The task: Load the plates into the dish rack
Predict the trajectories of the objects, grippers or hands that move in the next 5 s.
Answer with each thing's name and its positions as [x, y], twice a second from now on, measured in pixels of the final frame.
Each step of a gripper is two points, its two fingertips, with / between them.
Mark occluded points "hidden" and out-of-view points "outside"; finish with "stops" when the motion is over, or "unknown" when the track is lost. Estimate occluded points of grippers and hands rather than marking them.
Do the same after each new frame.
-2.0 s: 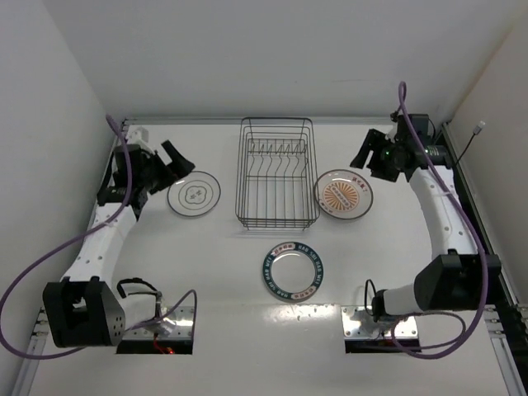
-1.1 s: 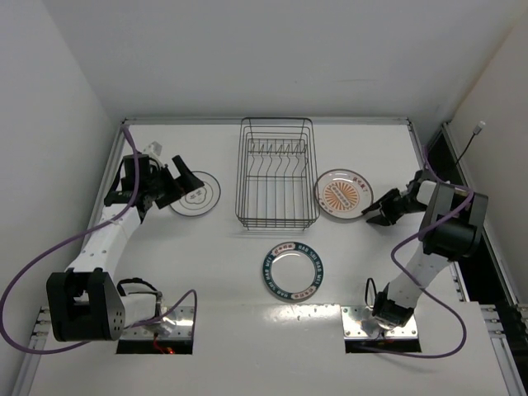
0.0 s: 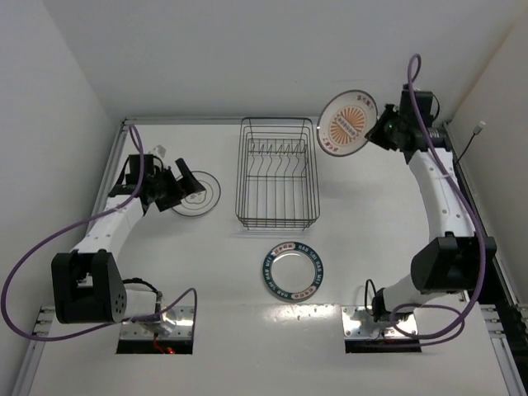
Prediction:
orange sunburst plate: [347, 123] [318, 137] [316, 134] [317, 136] [305, 145] [299, 150] stops
robot's left gripper: [182, 201]/[203, 188] [176, 202]/[197, 189] [173, 204]/[194, 192] [172, 205]/[194, 193] [171, 207]/[194, 195] [177, 208]/[197, 194] [180, 221]/[194, 204] [186, 210]/[190, 204] [179, 207]/[188, 192] [173, 219]/[185, 202] [188, 208]/[188, 208]
robot's right gripper: [368, 136]/[368, 136] [339, 140]/[339, 140] [331, 135]/[331, 135] [333, 135]/[333, 135] [316, 141]/[316, 141] [303, 158]/[307, 158] [315, 135]/[338, 137] [332, 147]/[356, 150] [336, 147]/[359, 151] [338, 148]/[360, 152] [341, 149]/[363, 154]

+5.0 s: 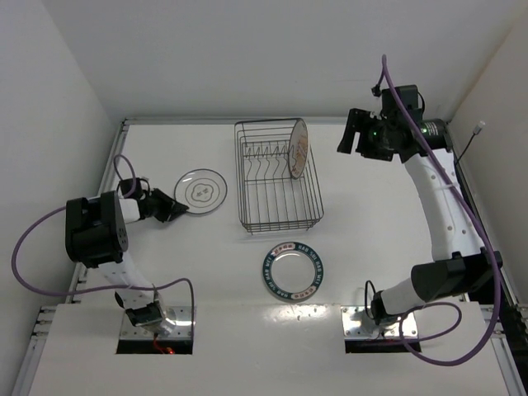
white plate with thin dark rings: [200, 191] [200, 169] [226, 156] [260, 157] [278, 151] [296, 146] [295, 152] stops
robot's left gripper: [187, 209]/[188, 208] [185, 192]/[185, 192] [201, 166]/[201, 166] [236, 172]/[236, 172] [220, 165]/[234, 153] [202, 181]/[220, 169] [198, 185]/[216, 173] [198, 191]/[215, 179] [201, 194]/[217, 181] stops
robot's right gripper: [341, 149]/[363, 154] [332, 155]/[351, 161] [298, 158]/[304, 168] [283, 162]/[288, 168] [303, 141]/[303, 141] [312, 130]/[312, 130] [304, 145]/[304, 145] [293, 147]/[309, 144] [328, 223]/[344, 229] [319, 268]/[327, 274] [317, 268]/[323, 273]

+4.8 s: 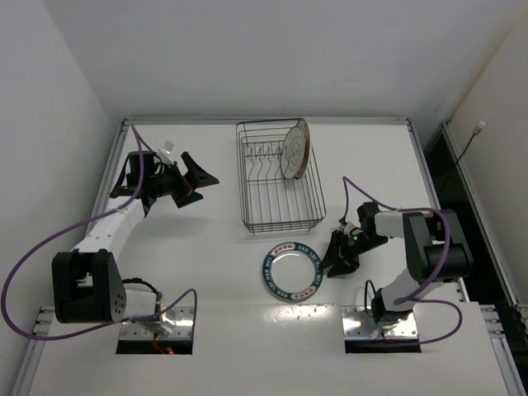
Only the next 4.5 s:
green-rimmed plate with lettering: [293, 271] [293, 267] [305, 236] [313, 193] [305, 135] [299, 133] [296, 132] [291, 140] [282, 151] [283, 153]
robot's left gripper: [204, 195]/[218, 180] [203, 195]/[217, 180] [202, 195]/[216, 180] [203, 195]/[216, 180] [202, 198]/[216, 183] [199, 200]/[213, 185] [195, 201]/[210, 186] [193, 202]/[208, 186] stops
robot's right gripper: [320, 270]/[326, 274] [318, 264]/[318, 264] [323, 248]/[323, 248] [339, 177]/[339, 177] [325, 123]/[325, 123] [303, 130]/[303, 130] [308, 119]/[308, 119] [301, 126]/[301, 126] [288, 140]/[293, 139] [323, 122]/[355, 122]

